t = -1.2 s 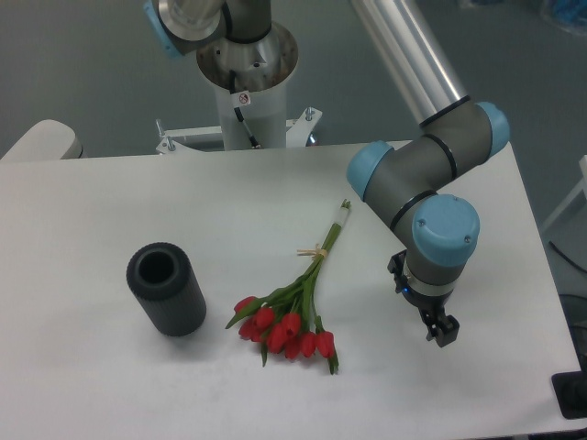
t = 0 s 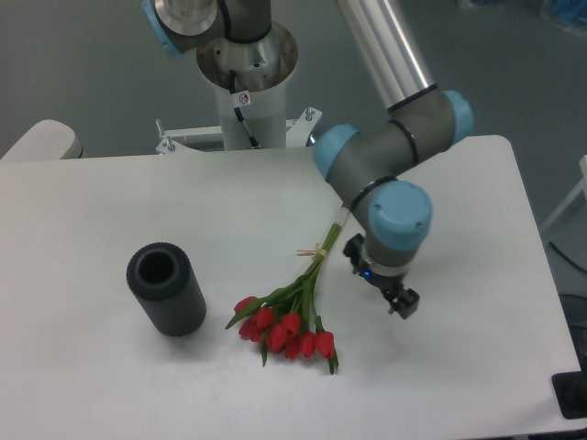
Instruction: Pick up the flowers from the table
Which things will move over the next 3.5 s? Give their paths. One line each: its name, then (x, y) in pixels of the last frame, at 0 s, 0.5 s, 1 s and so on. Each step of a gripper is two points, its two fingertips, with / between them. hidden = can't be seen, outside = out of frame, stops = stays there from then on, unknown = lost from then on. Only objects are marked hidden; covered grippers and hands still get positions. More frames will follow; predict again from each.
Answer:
bouquet of red tulips: (295, 302) (295, 302) (295, 302) (297, 306) (303, 315) (323, 335) (351, 350) (364, 354)
gripper: (392, 309)/(359, 272) (351, 292)/(316, 261) (322, 293)/(287, 264) (311, 288)/(298, 280) (315, 293)/(315, 293) (339, 314)/(339, 314) (368, 328)/(368, 328) (387, 334)/(387, 334)

